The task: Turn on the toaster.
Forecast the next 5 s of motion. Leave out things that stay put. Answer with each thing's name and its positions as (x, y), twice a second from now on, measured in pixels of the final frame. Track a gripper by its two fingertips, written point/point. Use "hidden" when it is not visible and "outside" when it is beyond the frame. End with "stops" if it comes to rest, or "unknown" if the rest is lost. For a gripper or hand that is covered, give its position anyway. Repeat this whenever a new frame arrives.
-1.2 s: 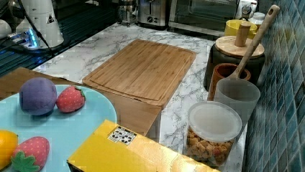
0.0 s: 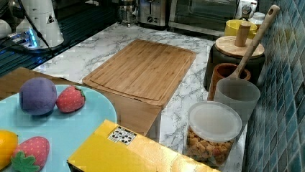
toaster lever: (150, 0) (150, 0) (150, 0) (150, 0) (150, 0) (150, 0) (150, 0) (150, 0) (149, 4) (149, 8) (149, 11)
robot gripper: outside outside outside outside outside outside outside outside (148, 1)/(151, 1) (148, 5)/(151, 6) (148, 9)/(151, 10)

